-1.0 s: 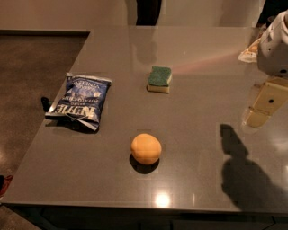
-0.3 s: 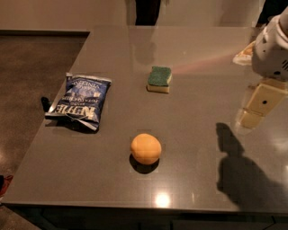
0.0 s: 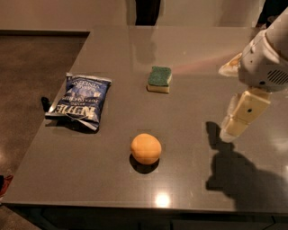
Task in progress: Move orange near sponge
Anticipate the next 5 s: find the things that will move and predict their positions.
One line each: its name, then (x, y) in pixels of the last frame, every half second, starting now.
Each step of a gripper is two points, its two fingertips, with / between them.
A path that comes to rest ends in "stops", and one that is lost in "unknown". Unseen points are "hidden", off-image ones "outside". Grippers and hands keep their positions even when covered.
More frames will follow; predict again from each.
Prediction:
orange: (146, 149) (146, 149) (146, 149) (146, 149) (146, 149) (147, 146) (148, 137) (157, 119) (165, 101) (173, 94) (179, 91)
robot gripper: (220, 71)/(225, 139) (193, 88)/(201, 155) (167, 97)/(174, 164) (148, 104)/(152, 172) (141, 112)/(143, 174) (139, 119)/(140, 167) (140, 122)/(140, 152) (150, 106)/(148, 132) (161, 90)/(157, 112) (169, 84)/(164, 104) (176, 81)/(170, 100)

